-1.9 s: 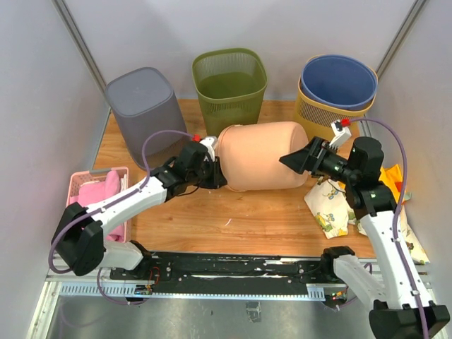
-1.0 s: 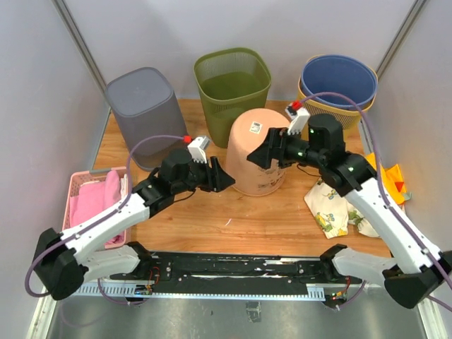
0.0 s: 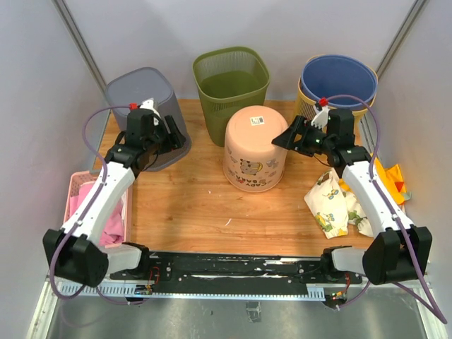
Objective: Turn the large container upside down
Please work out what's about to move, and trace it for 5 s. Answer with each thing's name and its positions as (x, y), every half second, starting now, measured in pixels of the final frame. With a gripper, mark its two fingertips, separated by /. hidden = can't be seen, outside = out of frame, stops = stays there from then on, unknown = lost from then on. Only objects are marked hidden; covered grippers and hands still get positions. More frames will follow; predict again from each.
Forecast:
peach bucket: (256, 148) (249, 151) (204, 170) (198, 173) (181, 164) (172, 157) stops
green bin: (231, 94) (230, 94) (230, 94) (230, 94) (230, 94) (230, 94) (230, 94) (225, 102) (256, 145) (276, 173) (280, 181)
grey bin: (148, 118) (144, 106) (139, 103) stops
robot's left gripper: (168, 143)/(184, 138) (145, 129)/(159, 123) (137, 113)/(154, 107) (170, 94)/(188, 95) (192, 108)/(209, 110) (210, 70)/(229, 74) (232, 92)/(246, 100) (248, 104)/(248, 105) (262, 112)/(262, 112) (271, 132)/(272, 132) (265, 132)/(276, 131)
robot's right gripper: (273, 141)/(288, 146) (268, 143)/(281, 147) (229, 160)/(242, 159) (237, 190)/(251, 187) (194, 171)/(208, 169) (268, 165)/(285, 167) (287, 170)/(306, 172) (289, 170)/(309, 172) (312, 158)/(336, 163) (327, 168)/(350, 179) (315, 190)/(334, 205)

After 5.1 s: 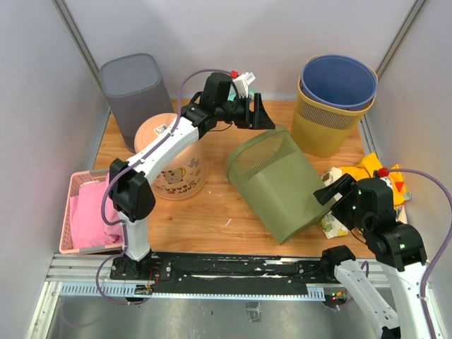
peach bucket: (173, 157) (173, 157) (173, 157) (173, 157) (173, 157) (173, 157) (173, 157) (173, 157) (170, 158) (159, 160) (153, 162)
green bin: (280, 182) (280, 182) (273, 177) (278, 170) (284, 160) (291, 159) (291, 159) (270, 142) (263, 132) (253, 127) (228, 114)
robot's left gripper: (262, 126)/(274, 126) (244, 125)/(258, 128) (241, 139)/(251, 141) (240, 131)/(250, 133) (238, 131)/(251, 132) (238, 140)/(256, 142) (216, 102)/(238, 106) (212, 126)/(234, 131) (206, 124)/(228, 125) (192, 139)/(215, 139) (197, 110)/(217, 114)
robot's right gripper: (317, 192)/(334, 208) (318, 202)/(332, 218) (304, 192)/(313, 205) (300, 181)/(309, 191) (297, 140)/(306, 147) (275, 123)/(286, 130) (322, 141)/(345, 148) (284, 144)/(301, 150) (280, 136)/(295, 143) (291, 139)/(305, 149) (234, 126)/(249, 133)

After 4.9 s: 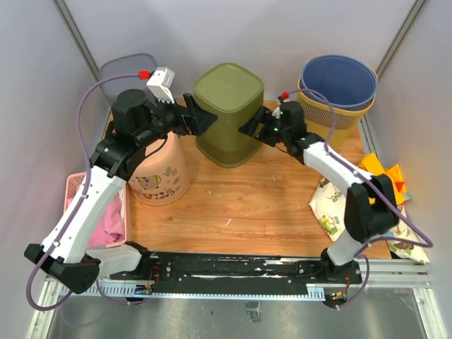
green bin: (228, 114) (223, 113) (223, 113) (214, 107) (210, 105) stops
blue bucket: (335, 96) (335, 96) (335, 96) (337, 96) (337, 96) (339, 94) (357, 76) (355, 81) (303, 145) (270, 177) (264, 187)
robot's left gripper: (195, 112)/(216, 115) (215, 110)/(234, 116) (259, 135)/(277, 144) (246, 134)/(265, 140) (239, 129)/(258, 132) (239, 116)/(257, 120) (239, 123)/(256, 126) (228, 111)/(245, 116) (212, 132)/(227, 136) (208, 155)/(225, 153) (215, 173)/(232, 169)
robot's right gripper: (241, 128)/(255, 135) (286, 107)/(304, 113) (321, 86)/(343, 89) (305, 85)/(322, 83) (306, 88)/(315, 86) (306, 88)/(307, 88) (335, 56)/(337, 56) (367, 75)/(369, 75) (326, 138)/(327, 138) (298, 159)/(298, 159) (296, 171)/(300, 173)

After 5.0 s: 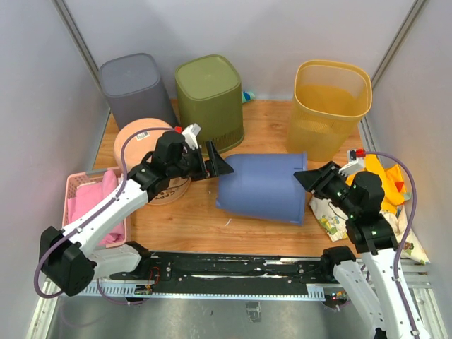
blue bucket: (263, 188) (265, 188) (267, 188) (268, 188) (267, 186) (269, 182) (270, 180) (271, 177) stops
robot's left gripper: (215, 173)/(232, 169) (220, 175)/(236, 170) (221, 176)/(237, 174) (214, 182)/(231, 183) (215, 193)/(228, 198) (220, 190)/(230, 198) (221, 189)/(231, 196) (217, 187)/(229, 195) (216, 175)/(227, 180) (224, 177)/(232, 183) (228, 178)/(235, 181)
robot's right gripper: (296, 172)/(300, 175) (299, 182)/(305, 184) (300, 186)/(309, 190) (304, 189)/(304, 190) (301, 188)/(302, 188) (300, 180)/(306, 182) (306, 184)/(310, 186) (307, 183)/(308, 183) (308, 183)/(308, 184) (306, 184)/(307, 184) (310, 178)/(311, 178)

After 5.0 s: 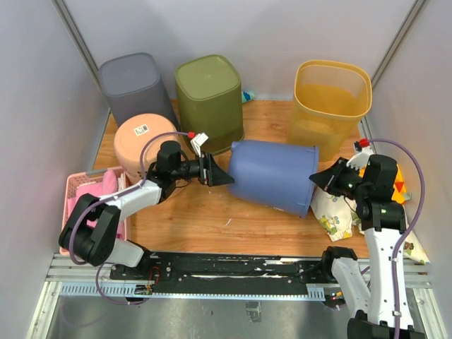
blue bucket: (273, 177) (266, 180) (254, 181) (255, 181) (256, 183) (257, 183) (258, 183) (263, 179) (267, 177) (264, 190) (277, 202)
robot's left gripper: (228, 177)/(235, 180) (239, 166)/(242, 171) (253, 165)/(252, 175) (233, 154)/(243, 160) (216, 163)/(233, 163) (205, 185)/(222, 185) (209, 191)/(222, 192) (216, 186)/(224, 188) (234, 169)/(237, 175) (251, 160)/(254, 166) (257, 166)/(261, 170)
robot's right gripper: (311, 177)/(311, 177) (308, 163)/(309, 164) (294, 168)/(294, 168) (298, 172)/(298, 173) (299, 174)/(299, 175) (299, 175)/(299, 176) (299, 175)/(299, 176) (304, 169)/(305, 171) (310, 167)/(311, 172) (303, 186)/(307, 198) (311, 190)/(322, 203)

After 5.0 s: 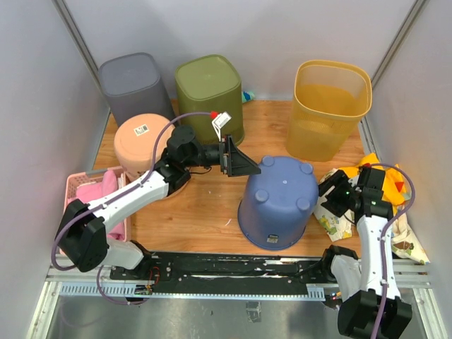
blue bucket: (278, 202) (270, 205) (234, 205) (214, 202) stops
yellow bin: (328, 109) (328, 109) (328, 109) (328, 109) (328, 109) (328, 109) (329, 109) (324, 109) (295, 114) (287, 131) (289, 141)
robot's left gripper: (257, 166)/(261, 170) (251, 141)/(258, 150) (245, 149)/(253, 158) (244, 168)/(252, 182) (251, 139)/(267, 151) (247, 142)/(265, 151) (246, 142)/(263, 150) (245, 144)/(262, 151) (240, 137)/(256, 142) (243, 139)/(259, 142) (241, 141)/(258, 142)
robot's right gripper: (311, 190)/(322, 203) (306, 204)/(318, 215) (261, 199)/(273, 205) (297, 139)/(316, 144) (287, 86)/(309, 83) (290, 89)/(300, 87) (291, 91)/(299, 90) (294, 95)/(295, 95) (302, 89)/(303, 89) (318, 114)/(319, 115) (328, 133)/(334, 140)

